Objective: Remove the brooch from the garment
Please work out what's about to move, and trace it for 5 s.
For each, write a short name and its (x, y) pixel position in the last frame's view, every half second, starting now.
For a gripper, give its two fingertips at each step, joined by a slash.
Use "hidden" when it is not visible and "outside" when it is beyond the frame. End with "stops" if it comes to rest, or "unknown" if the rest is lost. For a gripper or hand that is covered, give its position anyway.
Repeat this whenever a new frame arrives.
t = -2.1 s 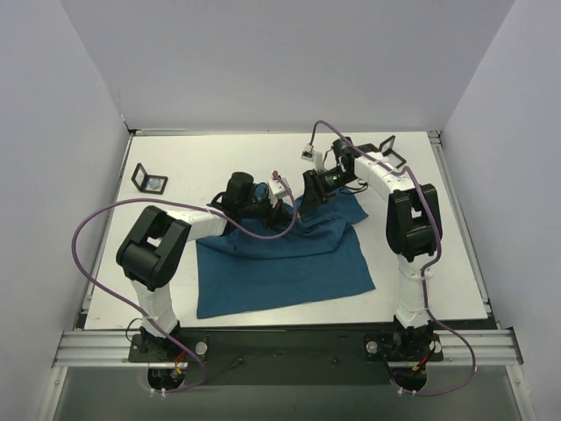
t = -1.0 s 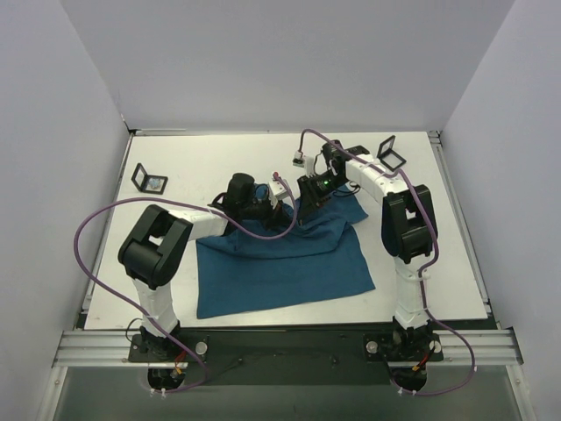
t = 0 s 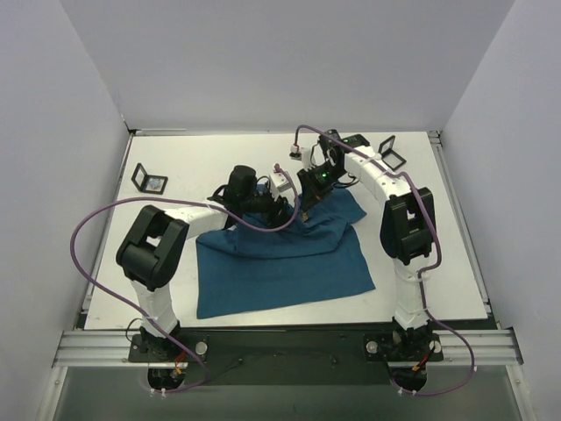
robot's left gripper: (289, 208)/(296, 220) (296, 202)/(304, 221) (308, 208)/(311, 227) (312, 212)/(312, 219) (311, 219)/(311, 222) (309, 215)/(309, 218) (310, 210)/(309, 212) stops
robot's right gripper: (302, 210)/(302, 210) (312, 209)/(312, 209) (310, 212)/(310, 212) (307, 213)/(307, 213) (308, 211)/(308, 211) (315, 220)/(316, 219) (314, 221)/(315, 220) (309, 220)/(310, 218) stops

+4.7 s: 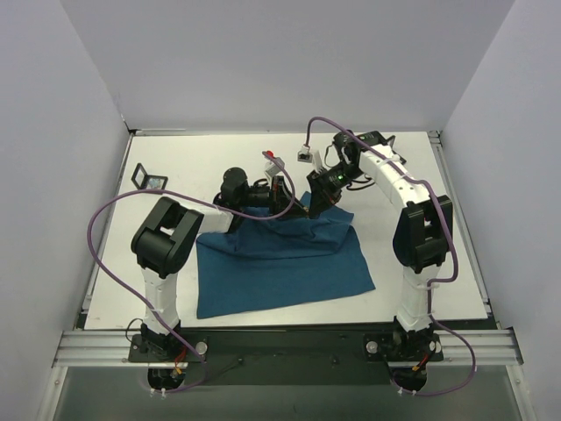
gold brooch: (308, 211) (307, 208) (310, 211) (312, 216) (313, 224) (313, 233) (313, 238) stops
robot's left gripper: (309, 211)/(309, 213) (303, 202)/(305, 215) (301, 205)/(308, 225) (300, 215)/(305, 229) (301, 220)/(301, 221) (297, 211)/(303, 226) (301, 222)/(305, 243) (305, 223)/(312, 245) (309, 229)/(314, 245) (310, 229)/(312, 240) (312, 234)/(312, 240)
robot's right gripper: (308, 216)/(308, 216) (309, 210)/(309, 210) (314, 214)/(314, 214) (314, 214)/(314, 214) (317, 224)/(317, 224) (318, 234)/(318, 234) (318, 237)/(318, 237) stops

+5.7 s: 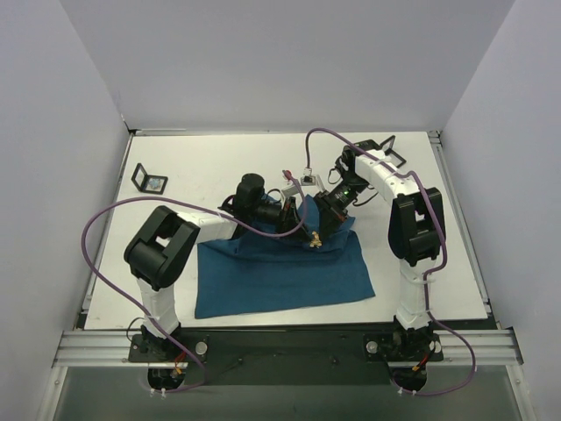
gold brooch: (315, 240) (316, 241) (318, 242) (320, 240) (315, 236) (311, 231) (309, 228) (309, 224) stops
robot's left gripper: (313, 237)/(313, 240) (315, 238)/(314, 241) (316, 240)/(316, 241) (317, 239)/(317, 240) (310, 228)/(310, 229) (308, 228)/(308, 229) (307, 220)/(307, 222) stops
robot's right gripper: (319, 240)/(319, 240) (320, 240)/(320, 240) (322, 241)/(322, 241) (323, 237)/(330, 231) (330, 206)/(349, 195) (322, 215)/(341, 207) (310, 222)/(321, 210) (310, 223)/(313, 220) stops

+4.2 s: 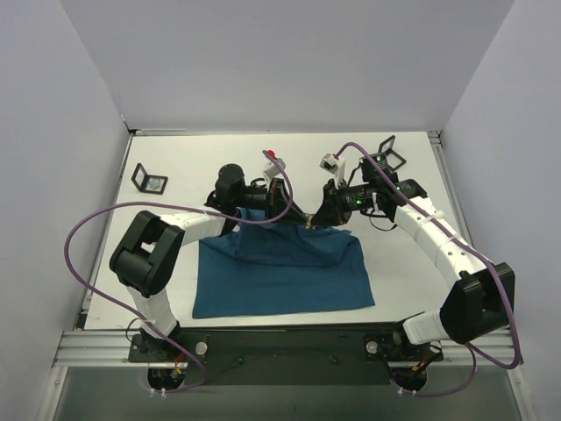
robot's left gripper: (307, 218)/(307, 220) (307, 216)/(307, 221) (309, 218)/(309, 222) (310, 219)/(310, 223) (310, 219)/(311, 223) (311, 221)/(311, 224) (311, 221)/(312, 224) (312, 222)/(313, 225) (313, 222)/(313, 226) (314, 227)/(315, 230) (314, 228)/(315, 231)

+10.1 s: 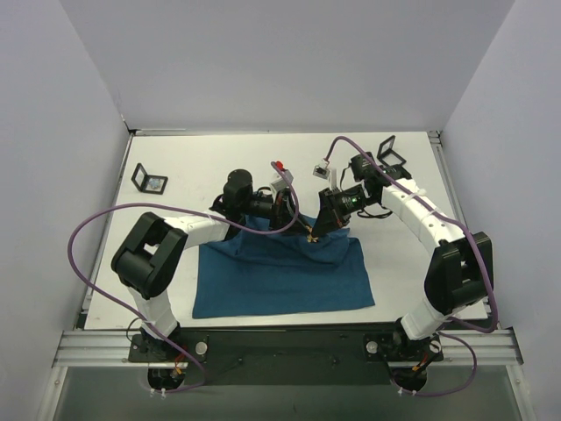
gold brooch: (312, 235) (314, 235) (312, 233) (315, 229) (317, 223) (317, 215) (311, 205) (316, 199) (316, 196) (311, 188) (309, 179)
robot's left gripper: (312, 229)/(311, 232) (314, 228)/(314, 231) (315, 225)/(313, 233) (308, 227)/(307, 237) (309, 234)/(309, 234) (310, 230)/(310, 230) (306, 224)/(306, 224) (298, 212)/(298, 212) (293, 201)/(295, 207) (297, 187)/(298, 194) (304, 190)/(304, 195)
robot's right gripper: (312, 234)/(312, 234) (312, 234)/(313, 234) (312, 233)/(313, 232) (317, 227)/(317, 227) (319, 224)/(319, 224) (318, 213)/(318, 213) (311, 198)/(312, 198) (319, 194)/(319, 194) (318, 193)/(318, 193) (315, 184)/(315, 184) (313, 176)/(313, 177)

